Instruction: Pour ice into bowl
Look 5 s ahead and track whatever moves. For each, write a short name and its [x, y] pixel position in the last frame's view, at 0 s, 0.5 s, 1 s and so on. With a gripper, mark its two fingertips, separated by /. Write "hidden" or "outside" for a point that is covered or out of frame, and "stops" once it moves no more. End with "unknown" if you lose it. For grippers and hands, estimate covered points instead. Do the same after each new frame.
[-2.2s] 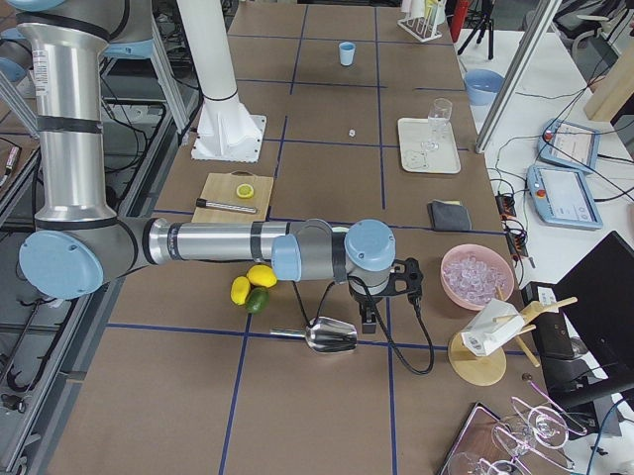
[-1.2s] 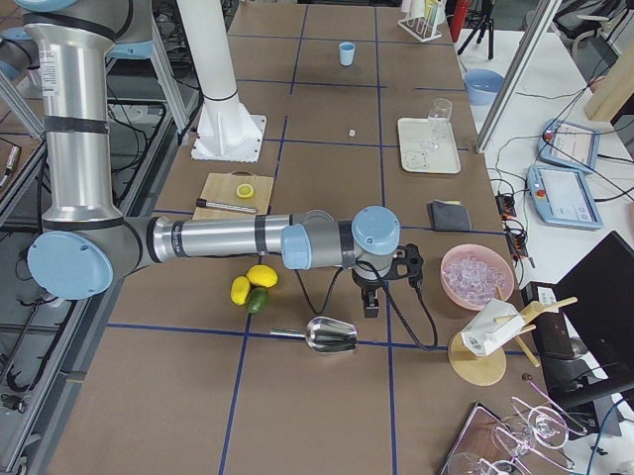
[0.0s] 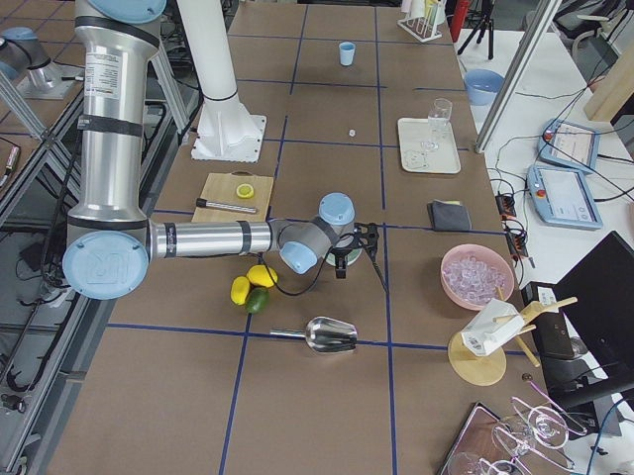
light green bowl: [343, 253] [343, 253] [341, 248] [344, 225] [348, 187] [345, 152] [342, 118] [343, 95] [348, 93] [351, 94] [351, 99]
robot's left gripper: outside outside outside/[373, 4] [363, 2]/[358, 11] [347, 6]/[342, 13] [339, 18]/[337, 25] [335, 29]/[334, 37] [332, 35]/[332, 44] [332, 41]/[331, 50] [333, 46]/[333, 56] [336, 50]/[336, 60]
robot's right gripper: [343, 247]/[342, 274] [337, 254]/[337, 274] [335, 264]/[335, 266] [339, 245]/[339, 247] [346, 187]/[346, 189] [340, 142]/[340, 143] [332, 121]/[331, 122] [335, 102]/[335, 103] [344, 98]/[343, 99] [346, 105]/[345, 106] [346, 98]/[340, 111]

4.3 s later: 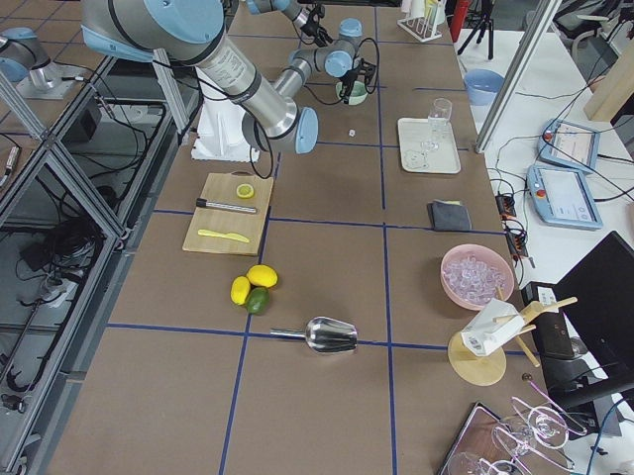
light blue cup: hidden hidden hidden hidden hidden hidden hidden [361, 42] [363, 41] [366, 49] [367, 64]
robot's left gripper: [332, 43]/[332, 53] [335, 49]/[335, 59] [337, 51]/[337, 61] [341, 55]/[341, 66] [346, 50]/[346, 61] [347, 51]/[348, 63] [350, 52]/[351, 62] [359, 49]/[360, 58] [368, 41]/[367, 50] [375, 50]/[372, 61] [376, 65]/[372, 78]
robot's right gripper: [346, 102]/[346, 103] [346, 102]/[342, 110] [346, 94]/[340, 108] [345, 90]/[338, 104] [344, 87]/[337, 102] [342, 91]/[335, 106] [341, 93]/[334, 108] [343, 93]/[335, 108] [339, 107]/[332, 123] [338, 121]/[333, 139] [340, 126]/[336, 144]

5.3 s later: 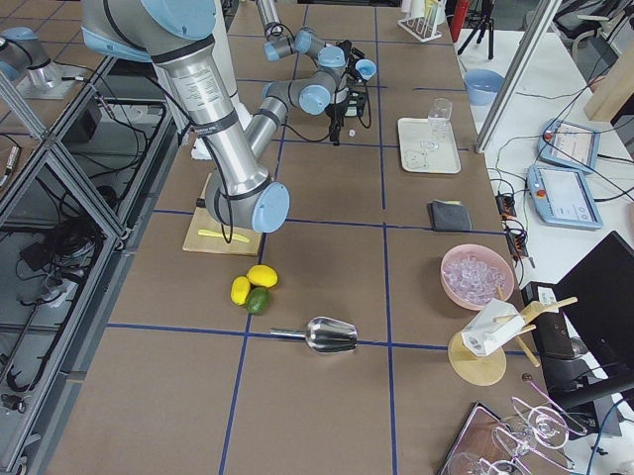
robot's left gripper: [370, 68]/[366, 82] [367, 65]/[363, 80] [369, 58]/[365, 73] stops

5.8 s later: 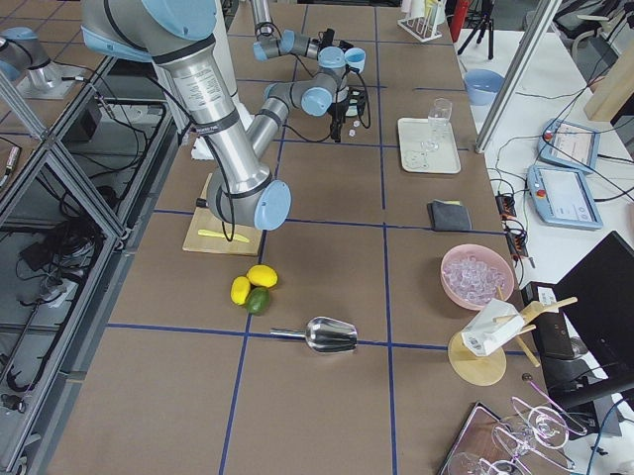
light blue cup: [355, 59] [351, 51] [347, 44] [347, 47] [348, 49] [347, 51] [346, 53] [345, 54] [345, 54] [345, 54] hidden
robot's left gripper: [362, 58]/[359, 71] [357, 53]/[354, 64] [352, 44]/[350, 53] [351, 48]/[350, 55] [351, 50]/[349, 57] [351, 54]/[349, 61] [350, 53]/[348, 62] [349, 49]/[347, 57] [348, 45]/[346, 53] [347, 42]/[344, 51] [348, 35]/[345, 44]
robot's right gripper: [342, 124]/[338, 142] [342, 122]/[338, 140] [345, 119]/[340, 136] [350, 109]/[344, 126] [347, 103]/[342, 119] [345, 103]/[339, 119] [346, 101]/[341, 117] [348, 103]/[343, 118] [350, 105]/[345, 120] [347, 111]/[344, 122] [344, 114]/[344, 115]

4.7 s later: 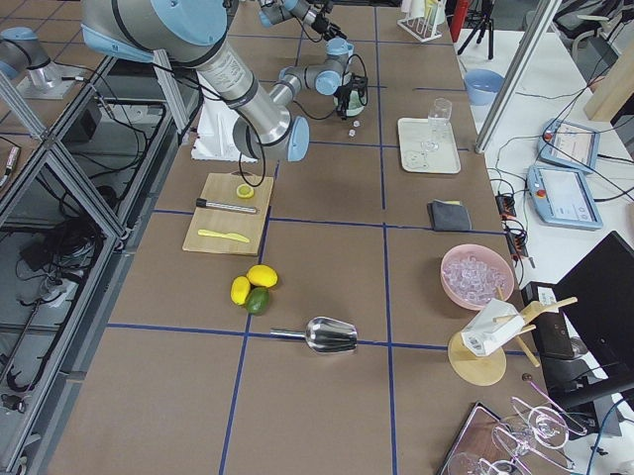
light green bowl: [351, 103] [350, 97] [349, 91] [351, 93] [358, 125] [353, 170] [342, 222] [338, 247] [339, 255] [340, 260] [341, 261]
robot's left gripper: [346, 40]/[343, 48] [349, 32]/[346, 41] [356, 23]/[352, 33] [372, 13]/[367, 24] [381, 5]/[375, 19] [385, 2]/[379, 16] outside/[382, 11] stops
robot's right gripper: [346, 113]/[344, 120] [344, 111]/[343, 112] [344, 101]/[344, 102] [347, 101]/[347, 102] [357, 138]/[357, 139] [354, 183]/[354, 184] [337, 243]/[337, 244] [331, 268]/[331, 270] [338, 271]/[338, 273] [345, 255]/[343, 272] [352, 252]/[352, 279]

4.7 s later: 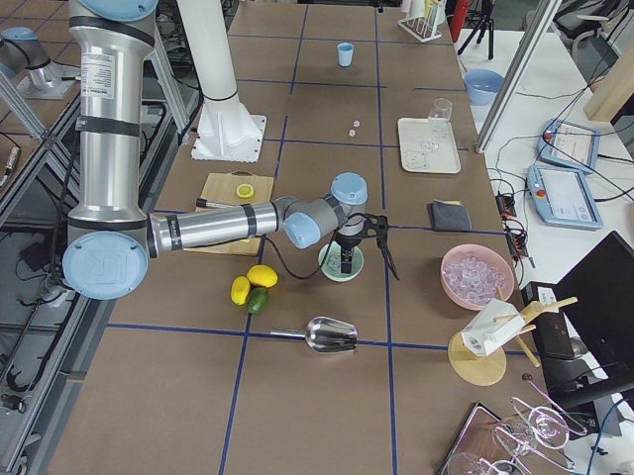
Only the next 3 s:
robot's left gripper: outside/[381, 13] outside/[377, 1] outside outside stops
robot's right gripper: [348, 248]/[346, 271] [354, 261]/[357, 288] [354, 269]/[360, 301] [347, 276]/[351, 311] [349, 283]/[353, 318] [347, 288]/[350, 323] [346, 290]/[349, 325]

